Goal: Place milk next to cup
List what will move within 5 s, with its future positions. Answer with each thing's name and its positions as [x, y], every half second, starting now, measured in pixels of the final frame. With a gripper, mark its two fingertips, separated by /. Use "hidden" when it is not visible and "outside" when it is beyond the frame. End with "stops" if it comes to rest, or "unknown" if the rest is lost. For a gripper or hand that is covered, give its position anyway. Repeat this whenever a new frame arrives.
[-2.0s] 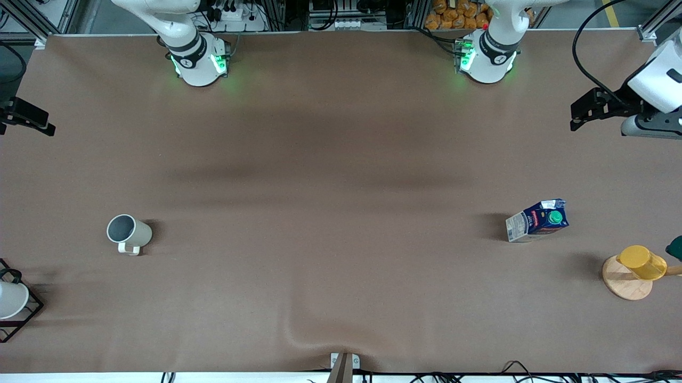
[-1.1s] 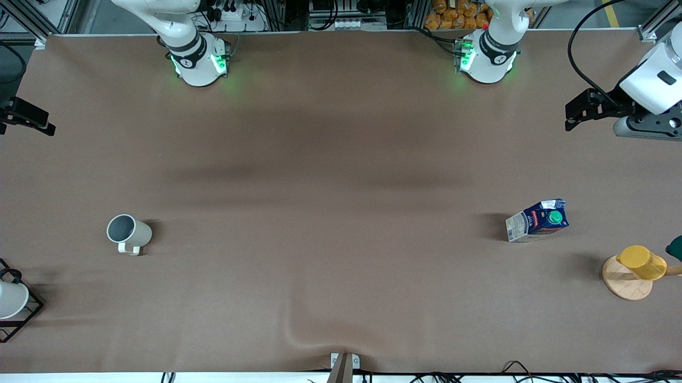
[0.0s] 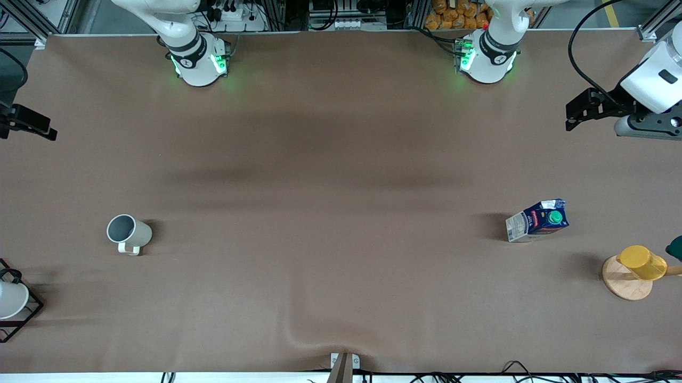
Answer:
grey-white mug: [129, 233] [129, 233] [129, 233] [129, 233] [129, 233] [129, 233] [129, 233] [138, 234] [183, 238] [228, 242] [268, 242]
blue and white milk carton: [537, 220] [537, 220] [537, 220] [537, 220] [537, 220] [537, 220] [537, 220] [539, 219] [547, 215] [555, 211] [560, 208]
robot's left gripper: [565, 131]/[612, 135] [570, 137]/[615, 140] [565, 174]/[605, 175] [562, 200]/[597, 199] [552, 213]/[585, 211] [542, 217]/[574, 214] [536, 218]/[568, 216] [538, 218]/[565, 217] [546, 219]/[560, 218] [561, 213]/[575, 212] [570, 203]/[585, 201]
robot's right gripper: [9, 134]/[53, 136] [5, 169]/[48, 173] [5, 184]/[44, 190] [17, 196]/[54, 202] [59, 219]/[95, 220] [85, 225]/[117, 224] [96, 229]/[121, 230] [111, 231]/[114, 231] [111, 247]/[113, 247] [186, 255]/[188, 255] [262, 234]/[264, 234]

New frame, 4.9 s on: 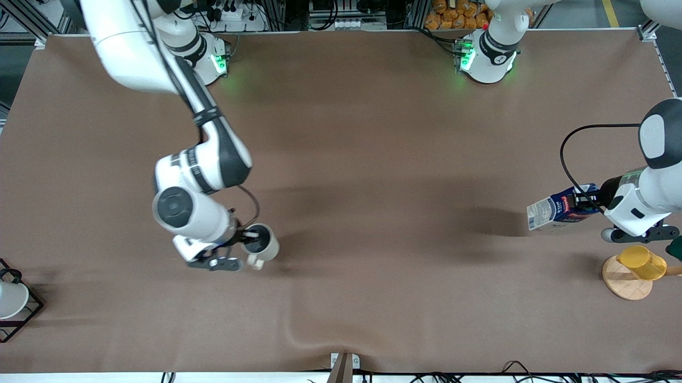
grey-white mug: [261, 245] [289, 233] [316, 222] [342, 212] stops
blue and white milk carton: [562, 209] [557, 207] [553, 205] [546, 202] [504, 185] [461, 168] [425, 160] [396, 163] [368, 166] [351, 170] [347, 172]
robot's left gripper: [569, 205]/[584, 204] [565, 201]/[580, 200] [562, 203]/[577, 201] [555, 201]/[569, 199] [547, 197]/[562, 196] [496, 171]/[511, 170] [399, 145]/[413, 143] [350, 145]/[364, 144] [344, 152]/[357, 151] [346, 164]/[359, 163] [342, 164]/[355, 163]
robot's right gripper: [246, 239]/[248, 239] [304, 211]/[305, 211] [328, 200]/[329, 200] [327, 204]/[333, 206] [286, 215]/[314, 224] [200, 221]/[234, 226] [121, 203]/[157, 202] [70, 168]/[110, 163] [53, 158]/[93, 153] [41, 150]/[83, 145] [29, 147]/[73, 142]

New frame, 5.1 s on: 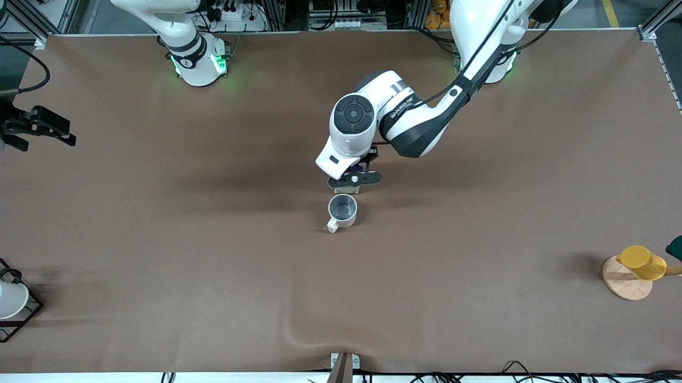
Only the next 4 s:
robot's left gripper: [341, 164]/[354, 163] [340, 166]/[353, 164] [333, 168]/[358, 165] [333, 169]/[365, 165] [400, 181]/[435, 169] [463, 169]/[500, 154] [543, 153]/[586, 148] [558, 134]/[603, 140] [558, 135]/[604, 141]
robot's right gripper: [28, 147]/[72, 142] [17, 137]/[63, 132] [24, 133]/[67, 134] [25, 139]/[68, 139] [25, 139]/[68, 140] [22, 142]/[66, 143] [19, 146]/[62, 147] stops

